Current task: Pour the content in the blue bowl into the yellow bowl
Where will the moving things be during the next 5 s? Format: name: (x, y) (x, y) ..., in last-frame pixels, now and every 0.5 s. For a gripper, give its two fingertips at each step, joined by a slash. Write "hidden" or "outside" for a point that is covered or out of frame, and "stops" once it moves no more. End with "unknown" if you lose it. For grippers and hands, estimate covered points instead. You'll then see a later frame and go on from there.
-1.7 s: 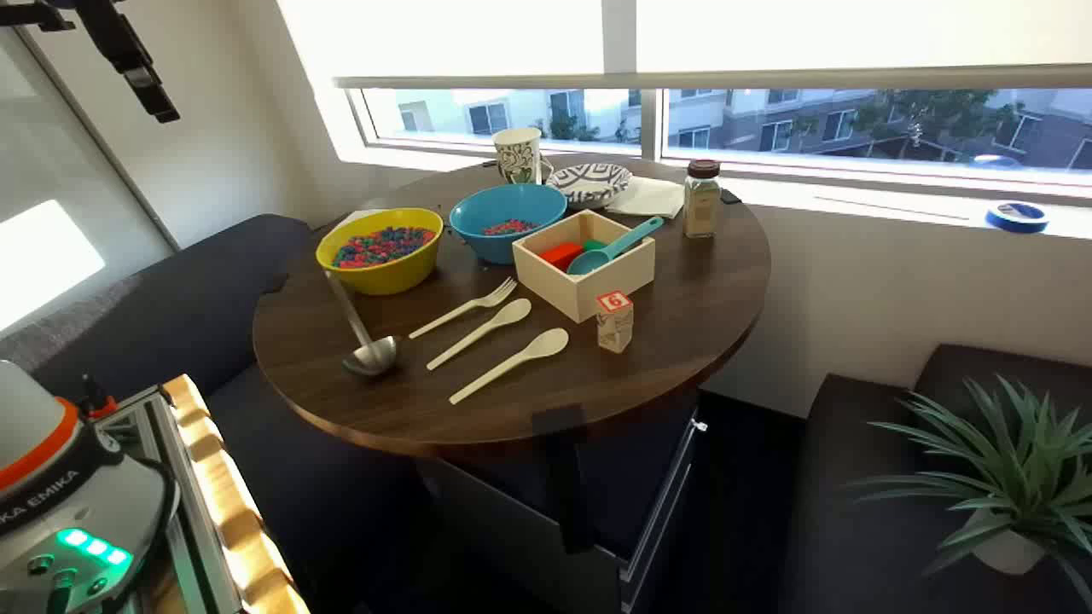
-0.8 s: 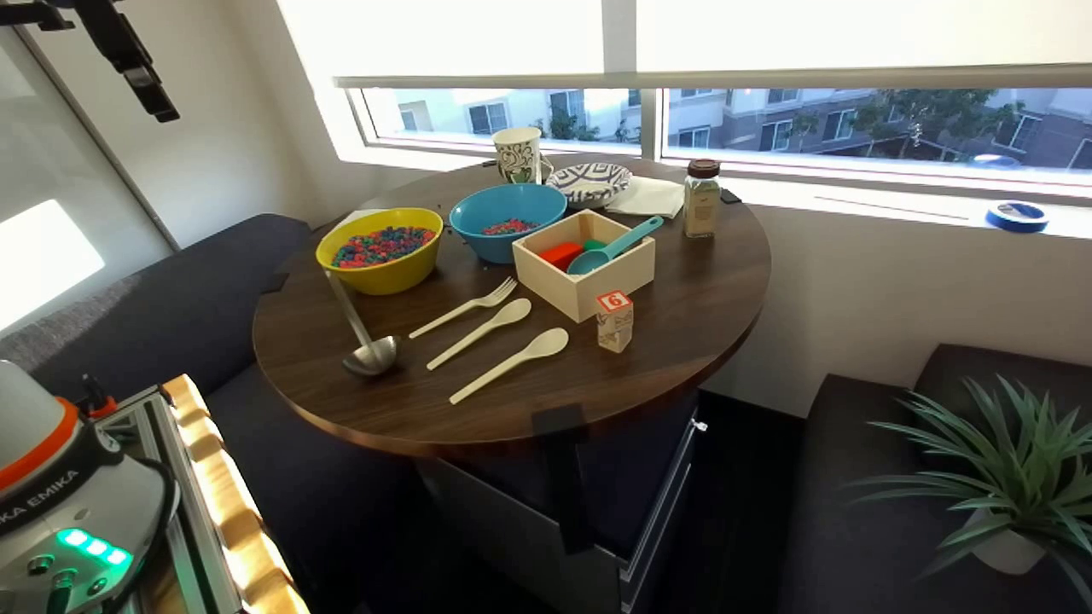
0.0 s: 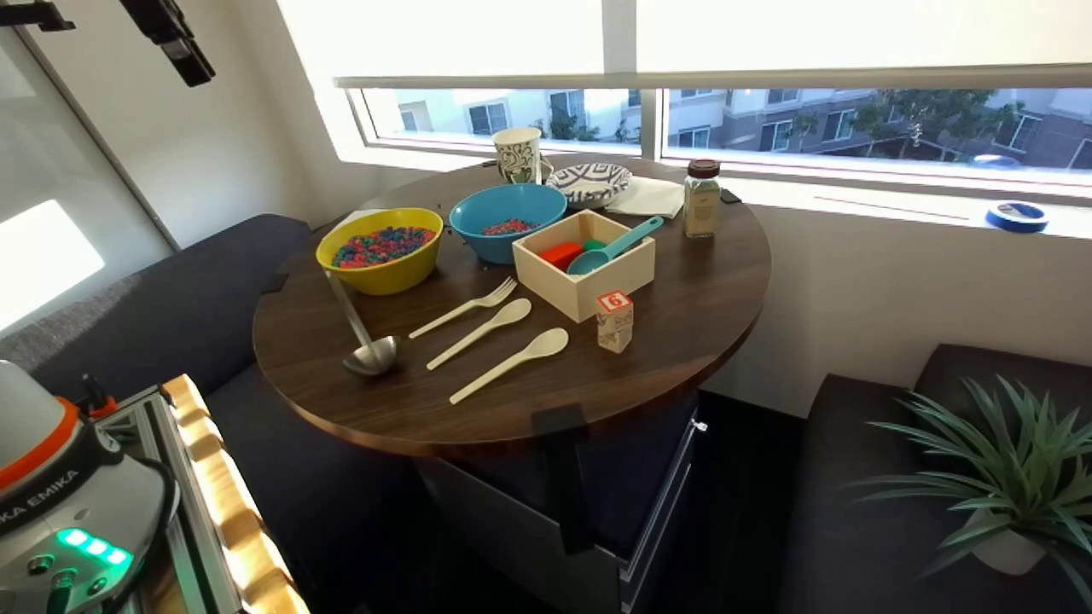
blue bowl: (508, 223) (508, 223) (508, 223) (508, 223) (508, 223) (508, 223) (508, 223) (508, 223) (502, 222) (496, 216) (481, 202)
small colorful beads: (507, 230) (507, 230) (507, 230) (507, 230) (507, 230) (507, 230) (507, 230) (507, 230) (504, 230) (501, 226) (486, 211)
gripper: (206, 84)/(211, 81) (285, 85)/(284, 57) (386, 108)/(378, 86) (465, 165)/(453, 150) (477, 175)/(464, 160) (488, 191)/(472, 180) (494, 200)/(477, 193) (500, 217)/(492, 213) (491, 217)/(490, 216) (488, 209)/(487, 209) (479, 194)/(479, 194)

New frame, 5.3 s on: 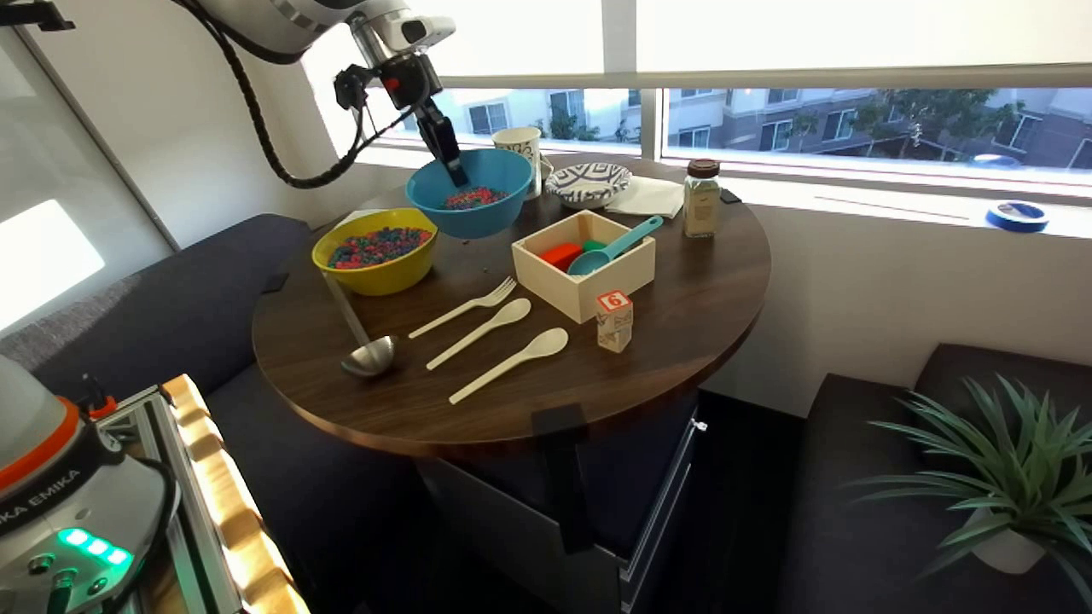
blue bowl: (469, 193) (418, 185) (367, 177) (338, 172) (312, 167) (312, 167) (306, 166) (321, 162) (324, 153) (316, 144) (307, 133)
small colorful beads: (474, 201) (426, 197) (377, 193) (349, 195) (324, 198) (323, 199) (320, 201) (338, 200) (351, 200) (363, 222) (375, 243)
gripper: (462, 184)/(462, 184) (410, 173)/(410, 172) (360, 160)/(359, 159) (322, 154)/(321, 153) (298, 146)/(296, 144) (292, 139)/(290, 137) (281, 131)/(279, 129) (293, 124)/(291, 121) (295, 111)/(293, 108) (284, 98)/(282, 95) (272, 84)/(269, 80)

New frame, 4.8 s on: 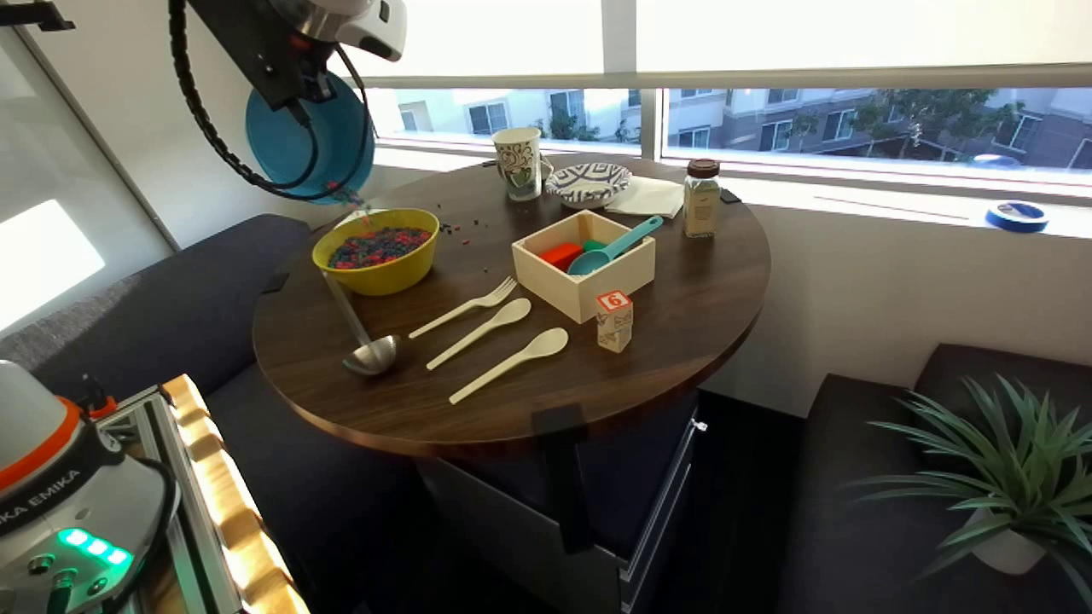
blue bowl: (311, 136) (302, 128) (332, 128) (392, 127) (422, 134) (444, 143) (453, 149) (474, 165) (492, 183) (504, 198) (509, 205)
gripper: (276, 90)/(274, 86) (266, 76)/(263, 72) (291, 79)/(288, 75) (362, 94)/(360, 91) (415, 110)/(412, 108) (429, 139)/(427, 139) (432, 148)/(431, 149) (452, 159)/(451, 159) (471, 181)/(469, 181) (482, 194)/(481, 194) (486, 202)/(484, 202)

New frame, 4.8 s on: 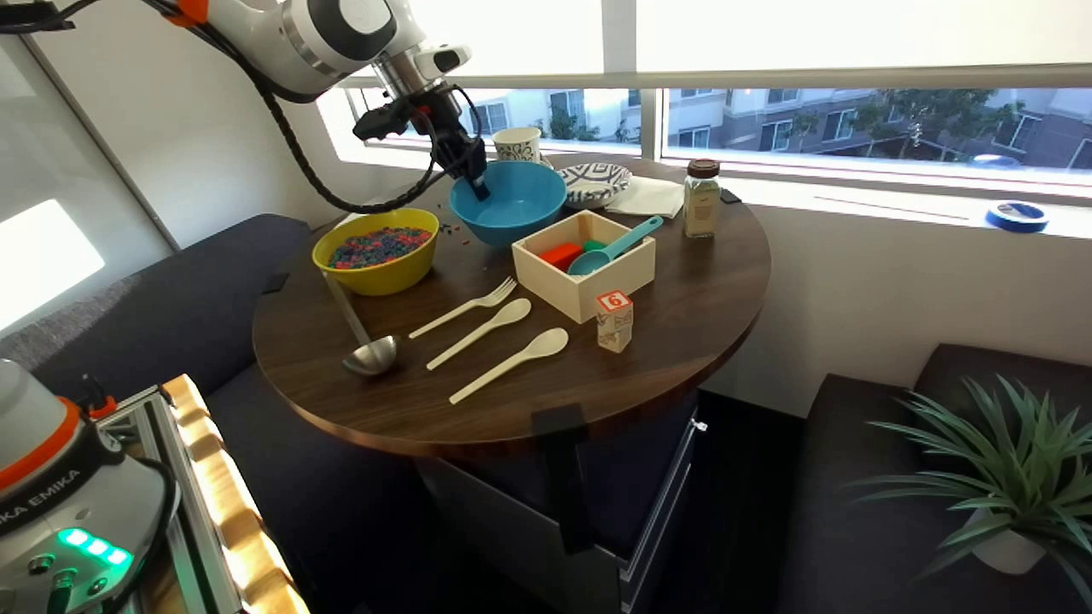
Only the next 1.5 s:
gripper: (485, 198)/(483, 198) (487, 204)/(483, 204) (485, 197)/(463, 194) (440, 157)/(414, 144)

